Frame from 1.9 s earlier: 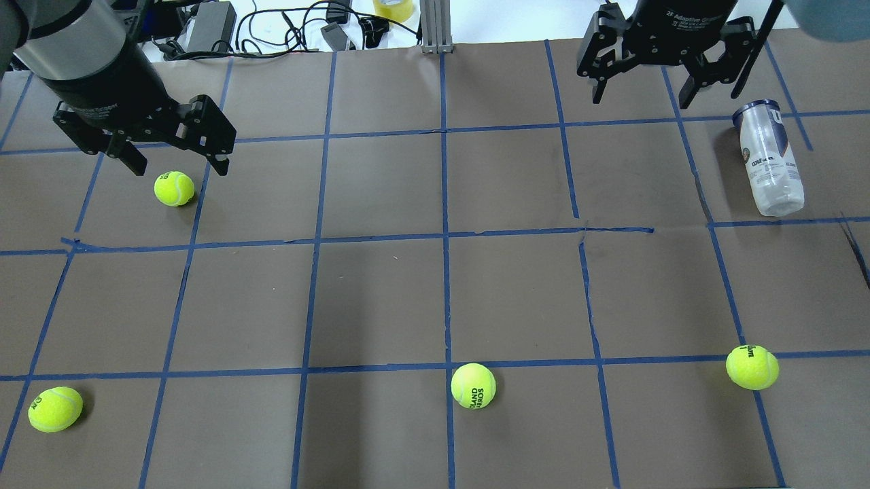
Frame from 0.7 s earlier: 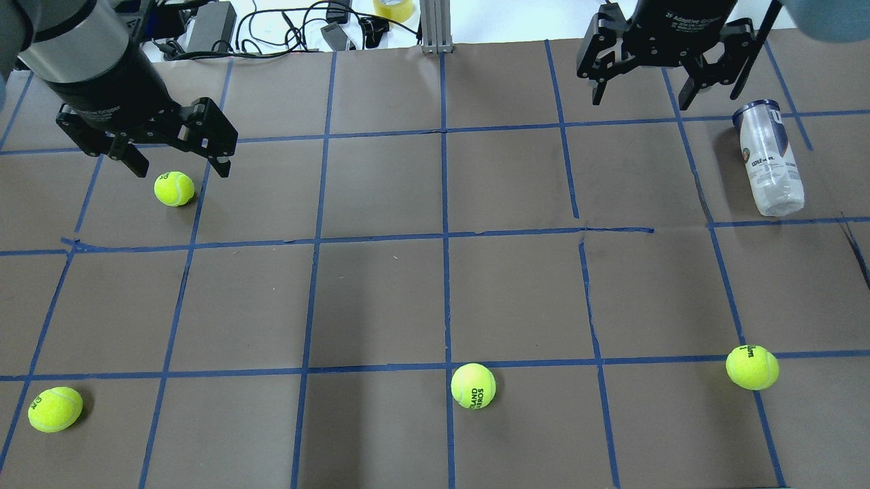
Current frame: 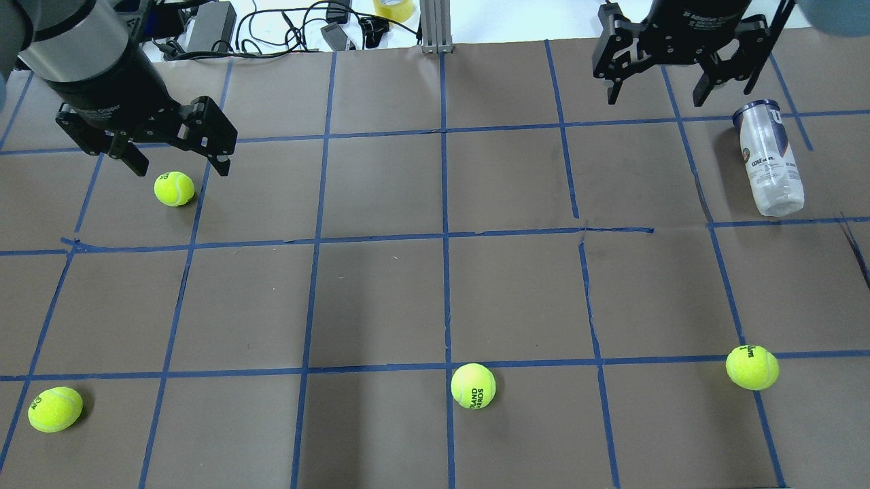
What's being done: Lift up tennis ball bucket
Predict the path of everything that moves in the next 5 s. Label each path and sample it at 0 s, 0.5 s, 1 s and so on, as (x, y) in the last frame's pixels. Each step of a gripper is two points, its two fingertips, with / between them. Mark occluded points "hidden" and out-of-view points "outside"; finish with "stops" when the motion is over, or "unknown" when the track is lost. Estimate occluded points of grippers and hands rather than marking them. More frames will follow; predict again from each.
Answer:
clear tennis ball can: (769, 158) (769, 158) (769, 158) (769, 158) (769, 158) (768, 158) (770, 151) (720, 131) (622, 123) (518, 140) (467, 148)
robot's left gripper: (149, 171)/(224, 170) (150, 171)/(225, 170) (150, 170)/(225, 169) (151, 171)/(225, 170) (152, 174)/(227, 173) (152, 175)/(227, 174) (152, 175)/(226, 174) (153, 174)/(227, 173) (153, 175)/(227, 173) (124, 168)/(198, 165) (101, 163)/(174, 162)
robot's right gripper: (616, 98)/(695, 100) (708, 84)/(781, 88) (748, 109)/(810, 111) (755, 136)/(808, 137) (742, 153)/(791, 153) (741, 161)/(786, 160) (746, 156)/(784, 156) (712, 131)/(752, 132) (603, 117)/(642, 124) (500, 132)/(536, 142) (446, 149)/(483, 142)

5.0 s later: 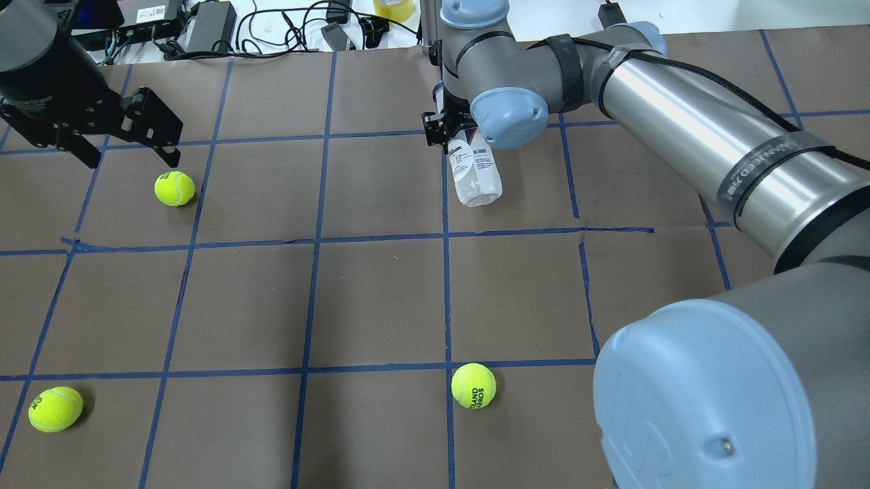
clear tennis ball can: (468, 148) (424, 147) (399, 149) (388, 152) (390, 160) stops
robot's left gripper: (101, 163)/(175, 162) (94, 163)/(168, 161) (93, 162)/(167, 160) (94, 163)/(168, 161) (95, 164)/(168, 162) (96, 167)/(170, 164) (107, 167)/(178, 163) (184, 154)/(240, 143) (256, 145)/(298, 129) (293, 149)/(326, 129) (316, 156)/(343, 133)
robot's right gripper: (447, 149)/(483, 142) (410, 157)/(436, 130) (387, 167)/(396, 132) (391, 174)/(390, 139) (393, 184)/(390, 148) (392, 173)/(389, 129) (430, 115)/(436, 64) (516, 75)/(542, 18) (557, 75)/(611, 28) (572, 132)/(640, 103) (552, 129)/(627, 120)

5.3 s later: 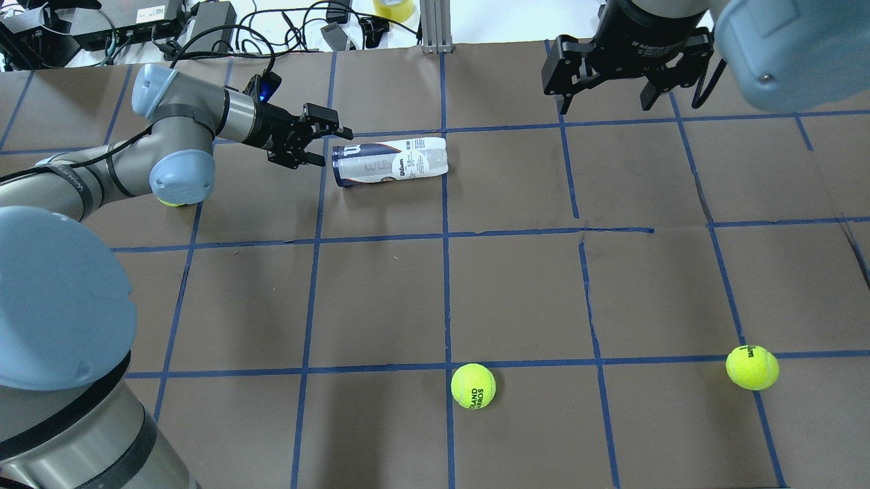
clear tennis ball can: (390, 162) (390, 162) (394, 160) (392, 152) (379, 137) (349, 130) (326, 135) (328, 141) (337, 147) stops
robot's left gripper: (325, 160)/(351, 135) (337, 164)/(360, 137) (346, 164)/(362, 145) (353, 154)/(356, 149) (342, 124)/(347, 120) (332, 99)/(332, 99) (323, 104)/(323, 104) (333, 115)/(333, 115) (345, 124)/(345, 124) (349, 131)/(349, 131) (340, 127)/(367, 134)

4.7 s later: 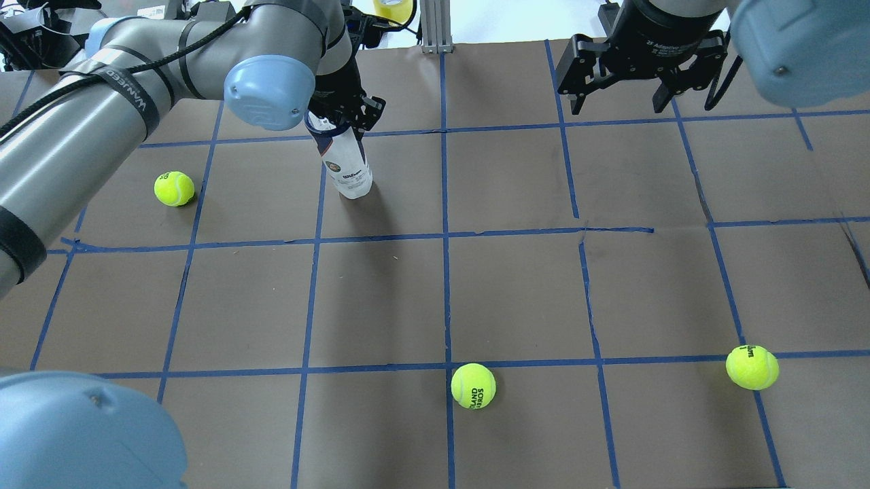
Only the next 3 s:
robot's left gripper: (349, 133)/(354, 134) (327, 114)/(375, 125) (298, 91)/(357, 100) (218, 95)/(286, 101) (162, 121)/(235, 124) (140, 139)/(211, 139) (135, 140)/(204, 139)

